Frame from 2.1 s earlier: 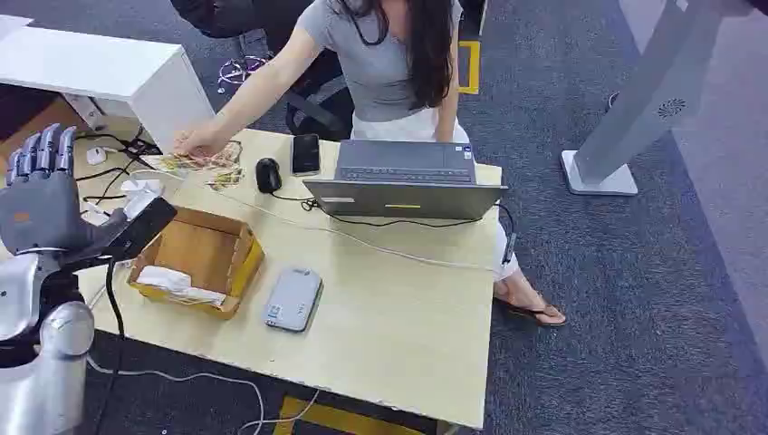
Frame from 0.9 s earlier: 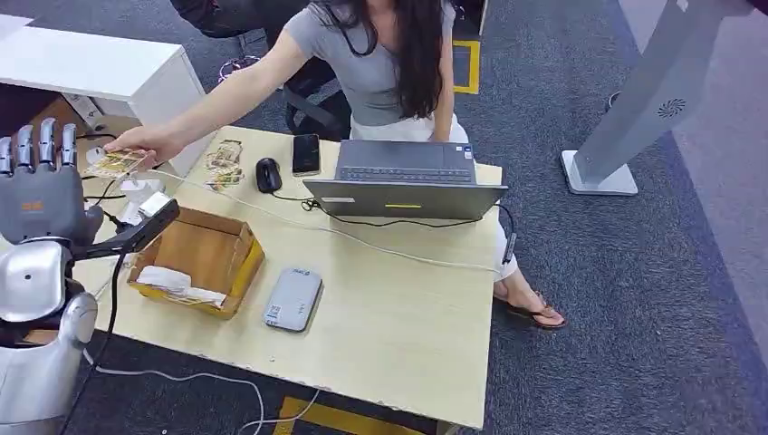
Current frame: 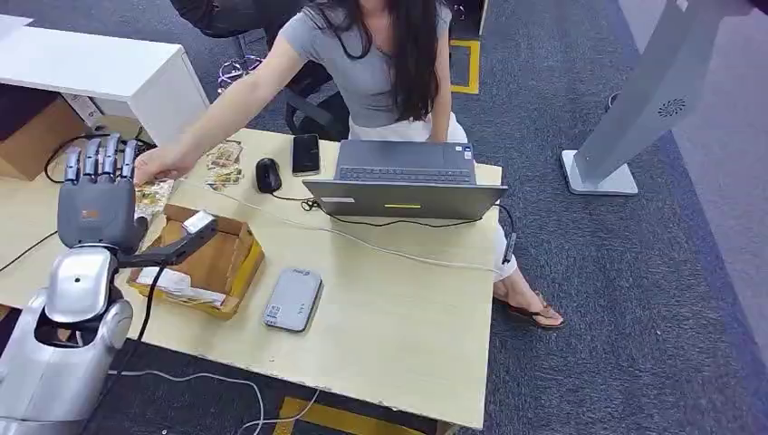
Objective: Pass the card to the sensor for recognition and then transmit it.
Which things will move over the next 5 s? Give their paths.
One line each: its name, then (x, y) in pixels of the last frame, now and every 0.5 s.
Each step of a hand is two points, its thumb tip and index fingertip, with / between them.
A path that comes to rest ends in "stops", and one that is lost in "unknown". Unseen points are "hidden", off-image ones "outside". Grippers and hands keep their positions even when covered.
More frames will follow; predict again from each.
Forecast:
yellow patterned card: (152, 196) (159, 205) (155, 214) hidden (166, 205) (197, 214) (241, 236) (247, 242) (268, 262) (281, 287) (279, 285)
robot hand: (143, 221)/(132, 142) (148, 227)/(139, 147) (148, 234)/(140, 149) (156, 233)/(157, 189) (162, 220)/(168, 193) (196, 221)/(199, 202) (239, 243)/(242, 225) (245, 249)/(248, 230) (265, 268)/(269, 250) (278, 292)/(282, 274) (276, 290)/(281, 272)
human hand (seated woman) on the right: (137, 181)/(143, 184) (145, 189)/(151, 191) (145, 192)/(152, 196) (146, 192)/(158, 197) (151, 189)/(167, 197) (238, 136)/(232, 145) stops

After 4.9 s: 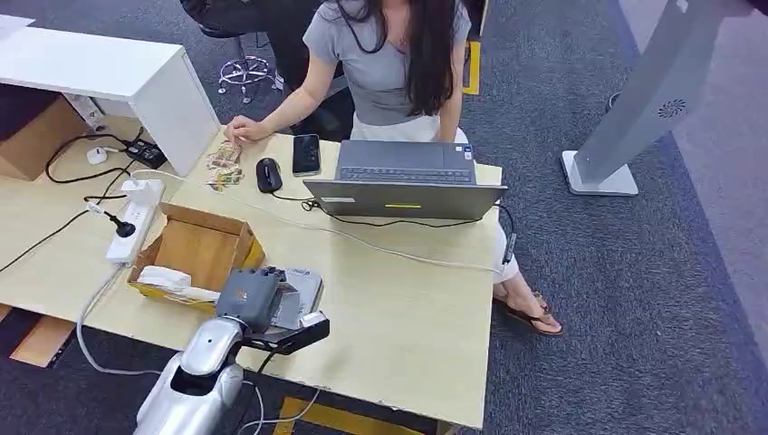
yellow patterned card: (281, 290) (272, 266) (219, 191) (201, 177) (196, 167) (204, 158) (224, 166) (226, 175) stops
robot hand: (278, 294)/(283, 276) (269, 272)/(274, 254) (214, 200)/(218, 181) (190, 186)/(193, 166) (186, 178)/(187, 155) (189, 180)/(187, 131) (204, 194)/(198, 114) (211, 216)/(206, 135) (206, 260)/(203, 181) (201, 303)/(200, 228) (199, 328)/(202, 254)
human hand (seated woman) on the right: (234, 133)/(230, 144) (234, 133)/(230, 144) (228, 140)/(227, 155) (199, 168)/(209, 194) (192, 161)/(196, 177) (205, 152)/(203, 160) (226, 145)/(217, 146) (228, 139)/(223, 141) (230, 137)/(229, 144) stops
human hand (background person) on the left: outside (253, 4)/(247, 10) (250, 11)/(244, 18) (238, 43)/(230, 51) stops

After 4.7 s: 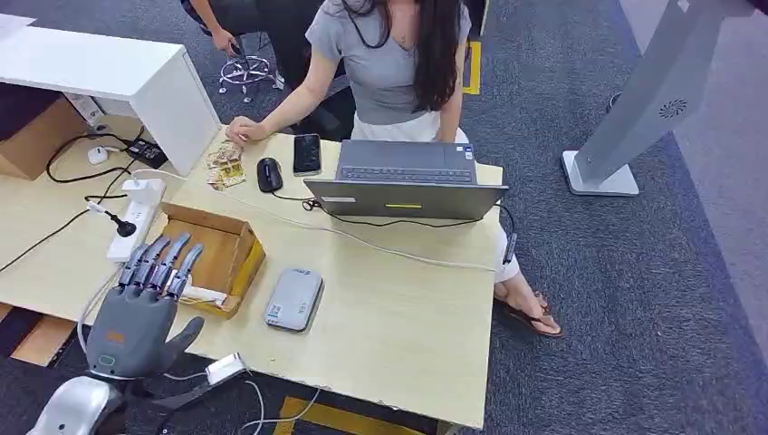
robot hand: (199, 321)/(199, 246) (198, 333)/(204, 258) (170, 340)/(175, 264) (151, 340)/(152, 265) (157, 334)/(156, 260) (163, 326)/(162, 252) (169, 318)/(167, 245) (175, 313)/(173, 242) (180, 315)/(179, 245) stops
human hand (seated woman) on the right: (234, 135)/(236, 147) (230, 135)/(224, 142) (227, 134)/(219, 142) (222, 133)/(214, 143) (220, 137)/(204, 136) (224, 138)/(208, 139) (229, 137)/(216, 145) (231, 138)/(221, 151) stops

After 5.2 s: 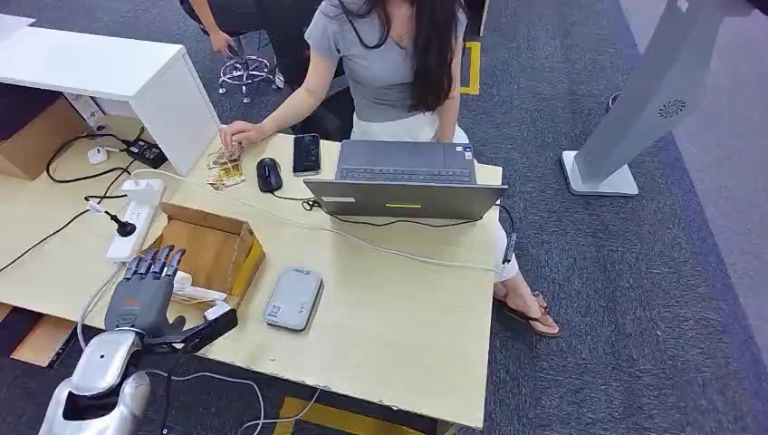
robot hand: (181, 320)/(182, 249) (181, 320)/(182, 249) (186, 300)/(191, 285) (189, 297)/(192, 279) (192, 294)/(192, 273) (194, 291)/(193, 267) (192, 291)/(193, 268) (191, 292)/(192, 269) (194, 295)/(197, 273) (208, 307)/(212, 287) (211, 308)/(214, 289)

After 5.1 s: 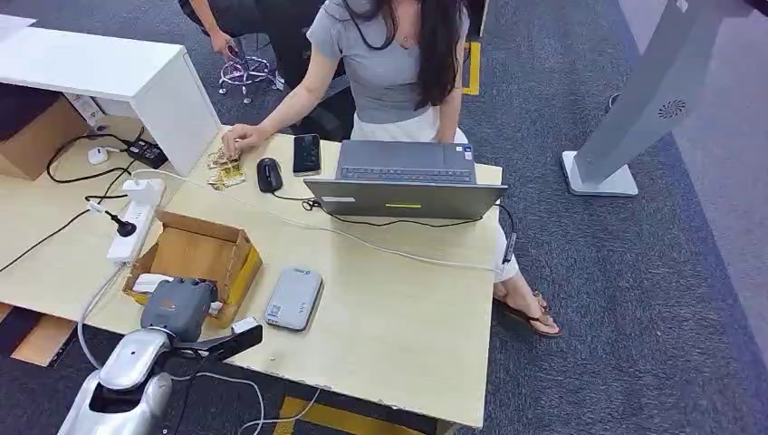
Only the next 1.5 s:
robot hand: (211, 309)/(215, 290) (211, 307)/(215, 285) (214, 300)/(222, 260) (238, 301)/(247, 234)
human hand (background person) on the left: (235, 48)/(228, 56) (241, 26)/(235, 35) outside outside

